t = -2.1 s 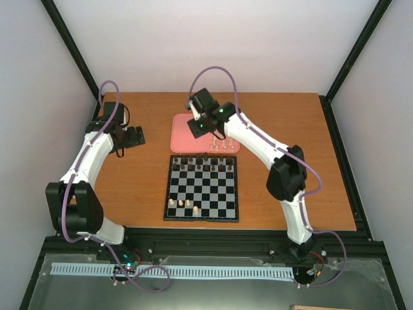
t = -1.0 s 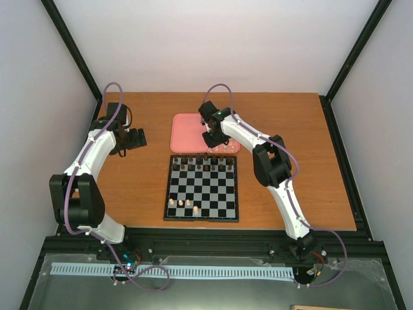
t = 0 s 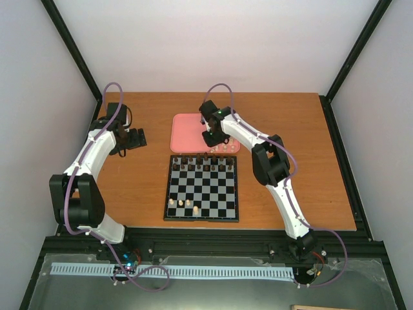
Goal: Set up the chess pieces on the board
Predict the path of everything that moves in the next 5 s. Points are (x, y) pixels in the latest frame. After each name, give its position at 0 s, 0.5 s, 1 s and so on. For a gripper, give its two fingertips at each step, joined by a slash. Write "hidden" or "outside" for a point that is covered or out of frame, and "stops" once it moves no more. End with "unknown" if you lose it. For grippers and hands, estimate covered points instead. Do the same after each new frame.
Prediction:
robot's right gripper: (213, 143)/(214, 143) (211, 136)/(213, 136) (198, 176)/(199, 175) (199, 197)/(200, 196) (196, 199)/(196, 198) (196, 200)/(197, 200) (197, 202)/(198, 201) (196, 203)/(199, 201) (197, 201)/(202, 196) (193, 191)/(199, 185) (201, 188)/(208, 182)

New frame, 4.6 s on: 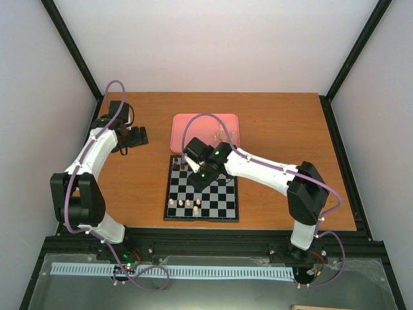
robot's right gripper: (194, 186)/(201, 180) (202, 190)/(208, 185) (203, 198)/(209, 193) (200, 200)/(206, 194) (200, 200)/(206, 195) (201, 199)/(207, 192) (191, 163)/(199, 157) (204, 140)/(211, 137) (207, 140)/(214, 137) (212, 140)/(219, 137) (212, 140)/(218, 137)

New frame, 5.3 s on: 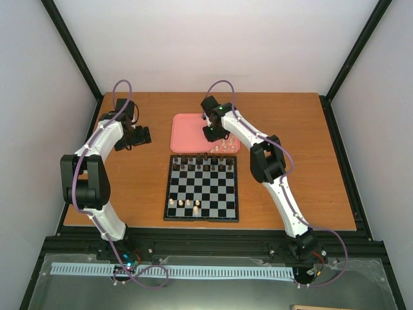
robot's right gripper: (212, 140)/(215, 139) (213, 138)/(214, 137) (205, 147)/(207, 146) (207, 188)/(208, 187) (203, 198)/(205, 197) (205, 204)/(206, 202) (204, 204)/(206, 203) (204, 206)/(209, 201) (190, 173)/(202, 162) (205, 143)/(211, 140) (211, 146)/(217, 143)

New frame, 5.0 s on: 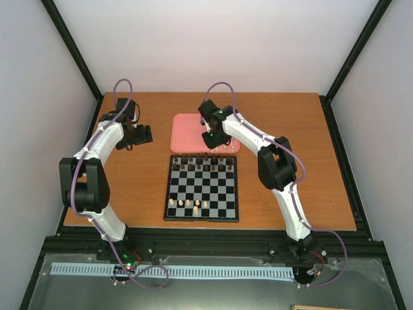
robot's right gripper: (211, 146)/(217, 143) (215, 148)/(221, 146) (215, 149)/(220, 147) (215, 147)/(217, 146) (214, 136)/(215, 135) (215, 170)/(216, 169) (212, 199)/(214, 198) (211, 202)/(213, 201) (212, 201)/(214, 200) (212, 201)/(213, 200) (210, 204)/(216, 198)

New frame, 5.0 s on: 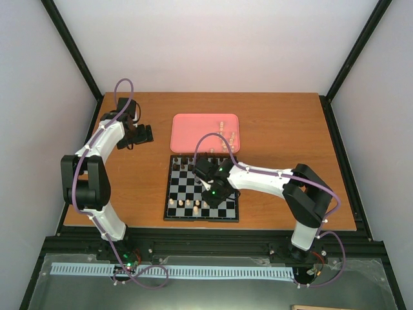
robot's right gripper: (209, 204)/(217, 198) (204, 180)/(214, 173) (203, 147)/(211, 144) (205, 145)/(212, 143) (208, 149)/(214, 146) (209, 151)/(214, 149) (210, 150)/(215, 148) (211, 153)/(216, 151) (213, 152)/(214, 151) (209, 134)/(210, 133) (224, 158)/(225, 157)

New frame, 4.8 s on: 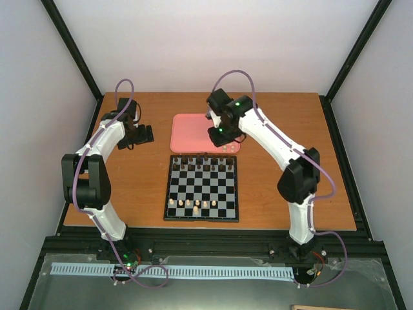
robot's right gripper: (217, 143)/(219, 143) (227, 197)/(228, 196) (224, 203)/(225, 202) (224, 204)/(225, 203) (223, 205)/(225, 204) (221, 205)/(226, 202) (221, 194)/(227, 190) (215, 152)/(228, 146) (209, 126)/(220, 123) (209, 130)/(218, 127) (213, 129)/(221, 126)

